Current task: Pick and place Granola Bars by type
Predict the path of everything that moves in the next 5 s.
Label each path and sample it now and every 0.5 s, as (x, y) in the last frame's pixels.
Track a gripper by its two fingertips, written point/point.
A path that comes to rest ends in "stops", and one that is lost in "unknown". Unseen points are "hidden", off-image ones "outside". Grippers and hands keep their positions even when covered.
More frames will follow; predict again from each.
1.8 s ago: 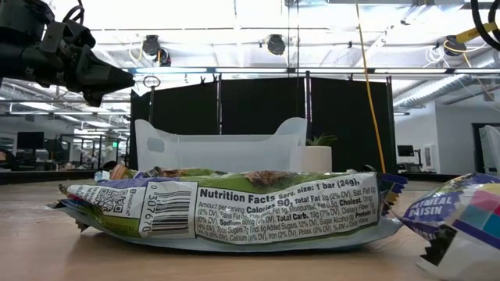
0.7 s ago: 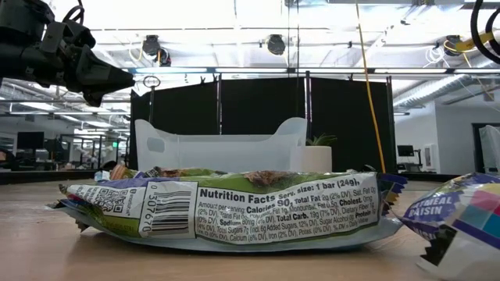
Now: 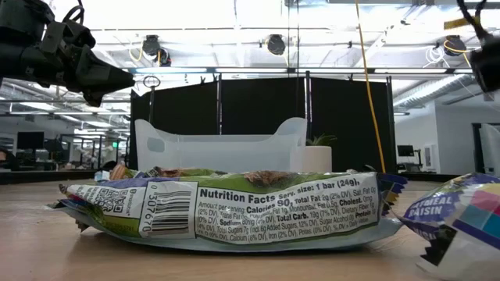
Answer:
pink granola bar: (358, 178) (358, 178) (358, 178) (358, 178) (358, 178) (358, 178) (358, 178) (356, 178) (351, 154) (360, 119) (370, 89)
robot's right gripper: outside (452, 94)/(446, 108) (359, 78)/(362, 80) (365, 129)/(370, 131) (356, 156)/(364, 160) (348, 164)/(358, 169) (349, 171)/(358, 176) (348, 170)/(350, 171) (344, 152)/(344, 152) (357, 104)/(357, 105) (365, 74)/(365, 74)

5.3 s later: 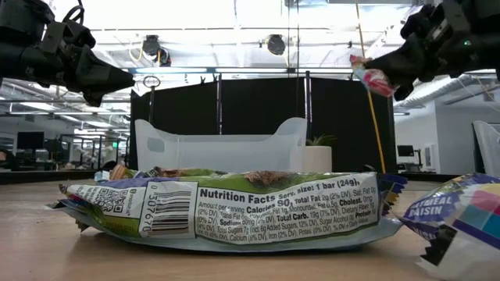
pink granola bar: (373, 76) (390, 31) (412, 11) hidden hidden hidden hidden hidden hidden hidden hidden
robot's right gripper: (366, 63)/(366, 63) (379, 22)/(379, 22) outside (414, 30)/(414, 30) outside outside outside outside outside outside outside

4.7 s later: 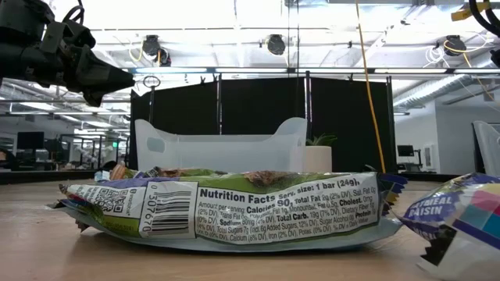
robot's left gripper: (134, 83)/(132, 78) (134, 83)/(132, 78) (134, 83)/(132, 78) (134, 83)/(132, 78) (134, 83)/(132, 78) (134, 83)/(132, 78) (134, 83)/(132, 78) (134, 83)/(132, 78) (134, 83)/(132, 78) (134, 83)/(132, 78) (136, 59)/(133, 53)
robot's right gripper: outside outside outside outside (417, 57)/(416, 64) (393, 49)/(396, 51) (376, 67)/(378, 68) (378, 75)/(378, 77) (378, 80)/(377, 82) stops

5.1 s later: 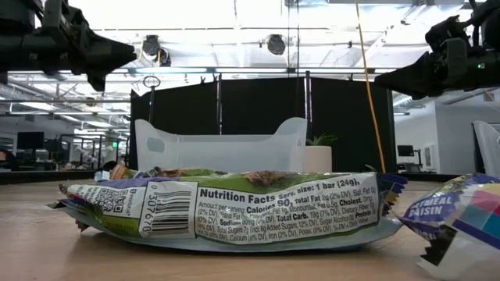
white and orange granola bar: (102, 177) (102, 177) (102, 177) (102, 177) (102, 177) (102, 177) (100, 177) (101, 167) (114, 144) (139, 97) (118, 17)
robot's left gripper: (136, 56)/(133, 50) (137, 65)/(137, 62) (120, 103)/(125, 101) (103, 151)/(112, 149) (86, 166)/(108, 164) (96, 179)/(117, 177) (97, 179)/(114, 177) (110, 171)/(110, 171) (128, 140)/(128, 140) (151, 89)/(151, 89) (137, 13)/(137, 12)

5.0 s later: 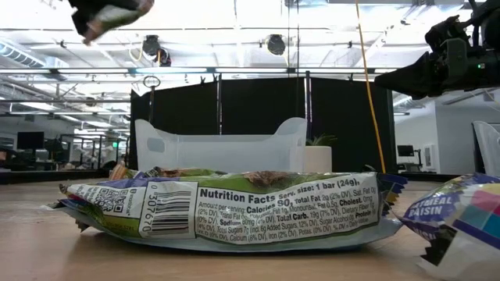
white and orange granola bar: (118, 17) (43, 27) hidden hidden hidden hidden hidden hidden hidden hidden hidden
robot's left gripper: (137, 13)/(137, 12) (68, 34)/(67, 33) outside outside outside outside outside outside outside outside (107, 50)/(110, 48)

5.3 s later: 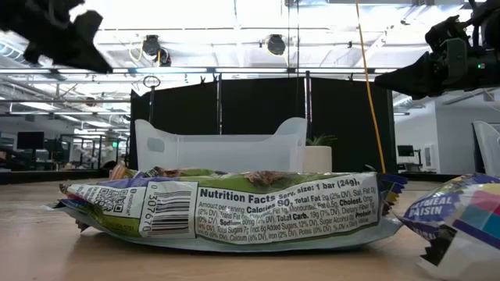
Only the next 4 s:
robot's left gripper: (107, 73)/(111, 73) (124, 86)/(127, 83) (145, 104)/(147, 101) (140, 130)/(149, 124) (130, 155)/(147, 152) (125, 166)/(140, 164) (137, 170)/(152, 166) (139, 173)/(152, 170) (141, 172)/(151, 171)

